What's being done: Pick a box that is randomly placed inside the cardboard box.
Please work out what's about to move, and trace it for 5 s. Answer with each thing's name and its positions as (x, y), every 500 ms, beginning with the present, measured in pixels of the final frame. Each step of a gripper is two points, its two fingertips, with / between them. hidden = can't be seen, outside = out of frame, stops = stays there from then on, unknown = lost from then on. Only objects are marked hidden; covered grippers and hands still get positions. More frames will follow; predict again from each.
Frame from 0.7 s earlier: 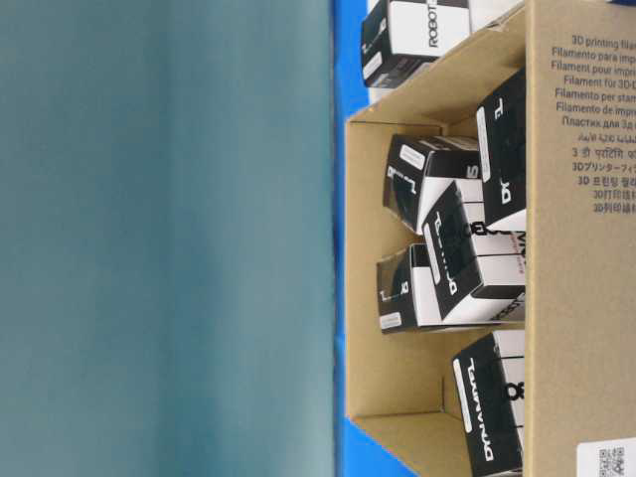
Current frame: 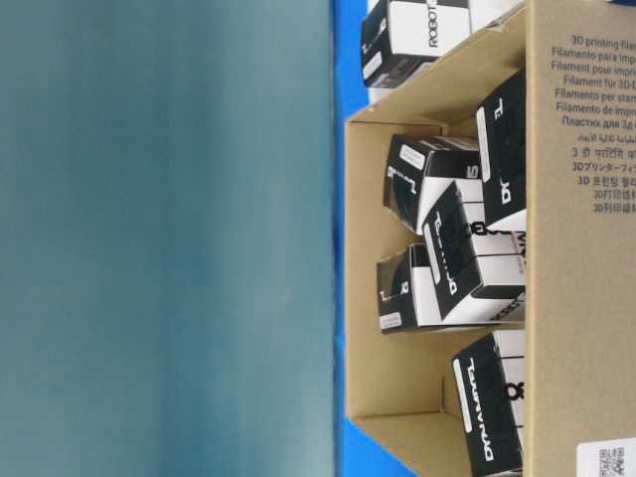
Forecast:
black and white Dynamixel box: (483, 252) (483, 252) (483, 252) (483, 252) (483, 252) (484, 256) (478, 262) (361, 194) (240, 74) (292, 2) hidden
black robot gripper: outside (260, 156)/(260, 167) (309, 172)/(296, 196) (389, 198)/(355, 244) (469, 225)/(413, 291) (495, 233)/(439, 291) (510, 241)/(454, 293) (378, 175)/(338, 218) (222, 83)/(203, 115) outside outside

